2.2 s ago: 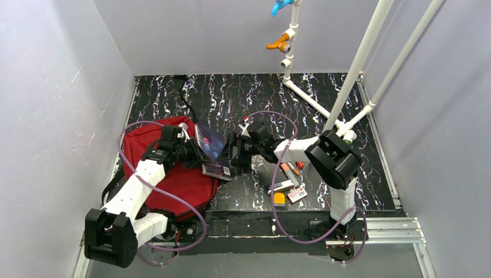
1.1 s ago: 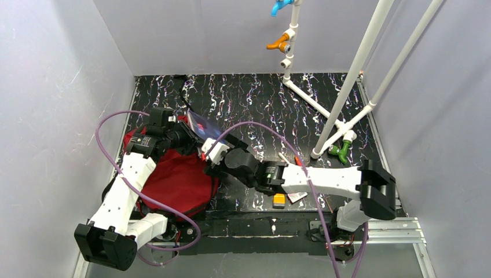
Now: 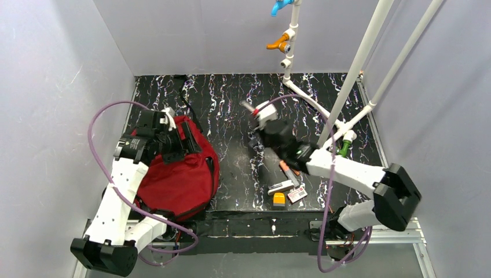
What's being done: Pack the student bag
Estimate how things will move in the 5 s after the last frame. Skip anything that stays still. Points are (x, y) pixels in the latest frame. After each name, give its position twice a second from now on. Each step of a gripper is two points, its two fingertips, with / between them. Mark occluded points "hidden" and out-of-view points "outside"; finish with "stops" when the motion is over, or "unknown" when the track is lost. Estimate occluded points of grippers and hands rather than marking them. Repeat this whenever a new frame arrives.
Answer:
red backpack: (173, 167) (167, 165) (166, 165) (179, 156) (191, 158) (191, 161) (188, 157) (195, 160) (201, 162) (202, 157) (203, 155)
purple book: (256, 125) (255, 134) (257, 135) (261, 136) (252, 143) (240, 144) (235, 145) (235, 151) (236, 157) hidden hidden
left gripper: (184, 158)/(196, 147) (227, 194)/(220, 185) (209, 189)/(216, 186) (210, 144)/(219, 145) (215, 137)/(222, 136) (211, 146)/(219, 143) (213, 156)/(221, 152) (211, 145)/(218, 142) (211, 135)/(217, 132) (217, 127)/(223, 124) (215, 128)/(221, 125)
right gripper: (258, 135)/(261, 130) (261, 138)/(265, 132) (264, 138)/(268, 132) (270, 139)/(273, 134) (259, 144)/(263, 139) (244, 143)/(248, 140) (237, 144)/(243, 140) (238, 151)/(243, 147) (238, 156)/(242, 152) (229, 152)/(232, 146) (224, 151)/(227, 145)

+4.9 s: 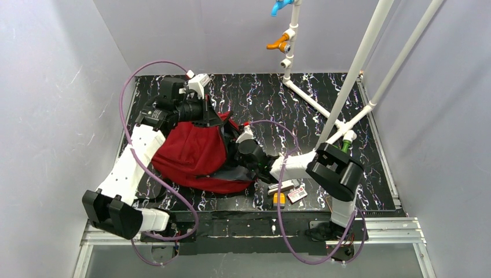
left gripper: (216, 126)/(222, 123) (212, 132)/(218, 129) (210, 137)/(217, 133) (213, 142)/(219, 138) (216, 145)/(222, 141) (223, 145)/(228, 143) (206, 148)/(213, 141) (184, 159)/(194, 147) (171, 173)/(180, 158) (171, 175)/(180, 161) (174, 184)/(185, 171)
right gripper: (226, 151)/(229, 144) (220, 152)/(222, 145) (226, 160)/(228, 148) (226, 161)/(226, 146) (234, 162)/(236, 148) (248, 162)/(250, 147) (234, 171)/(240, 166) (210, 185)/(219, 189) (186, 192)/(194, 199) (181, 189)/(188, 196) (193, 194)/(199, 200)

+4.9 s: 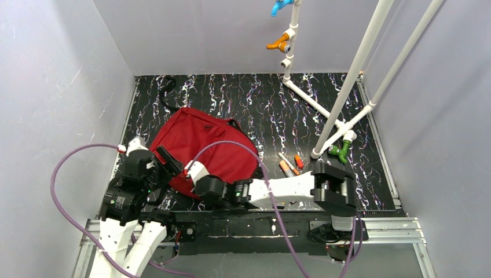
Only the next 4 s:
left gripper: (172, 182)/(183, 169) (180, 188)/(190, 175) (187, 193)/(197, 181) (188, 193)/(198, 181) (186, 189)/(194, 180) (181, 183)/(186, 179) (182, 179)/(187, 174) (199, 177)/(216, 165) (219, 196)/(230, 188)
right gripper: (192, 195)/(197, 201) (197, 190)/(202, 196) (201, 185)/(207, 190) (202, 186)/(207, 190) (210, 186)/(214, 189) (223, 183)/(227, 185) (237, 179)/(241, 182) (233, 174)/(237, 177) (233, 169)/(237, 172)

